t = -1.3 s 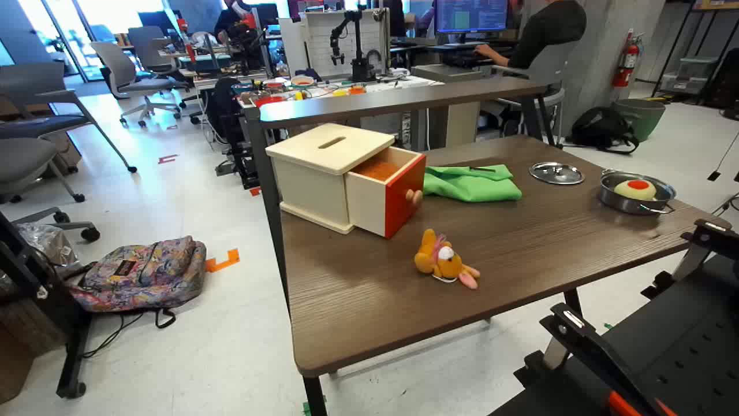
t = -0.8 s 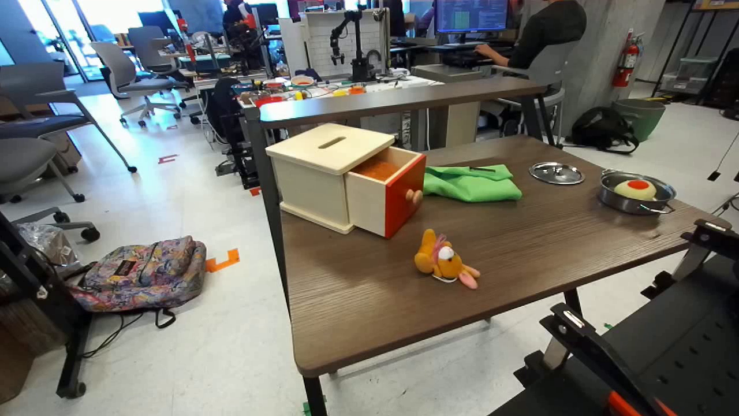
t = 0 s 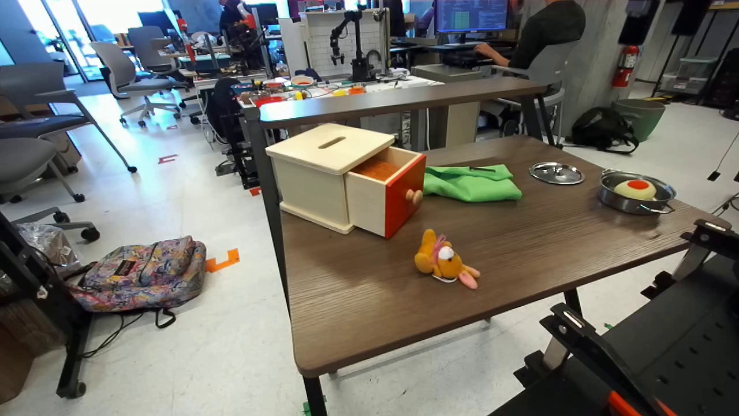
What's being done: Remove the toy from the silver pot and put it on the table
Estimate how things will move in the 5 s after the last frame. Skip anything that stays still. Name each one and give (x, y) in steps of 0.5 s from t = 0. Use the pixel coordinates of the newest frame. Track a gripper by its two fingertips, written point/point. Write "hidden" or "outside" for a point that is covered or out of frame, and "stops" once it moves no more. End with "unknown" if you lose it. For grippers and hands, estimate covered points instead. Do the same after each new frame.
pale yellow plush toy with red spot: (635, 191) (635, 191) (635, 191) (635, 191) (635, 191) (625, 188) (617, 184) (619, 181) (622, 161) (597, 146) (587, 169)
gripper: (682, 35)/(634, 45) (665, 110)/(619, 122) (669, 141)/(624, 152) (666, 164)/(623, 175) (654, 183)/(627, 190) (631, 185)/(628, 186) (622, 181)/(620, 182) (625, 179)/(624, 179) (635, 153)/(633, 153) (602, 140)/(600, 141) (574, 170)/(572, 171)

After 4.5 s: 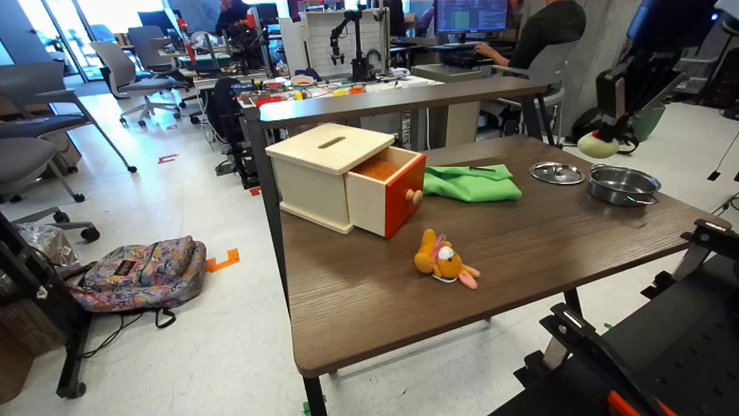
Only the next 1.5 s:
pale yellow plush toy with red spot: (598, 144) (587, 167) (576, 190) (569, 206)
gripper: (605, 140)/(604, 140) (574, 167)/(573, 167) (574, 200)/(573, 201) (578, 197)/(574, 200)

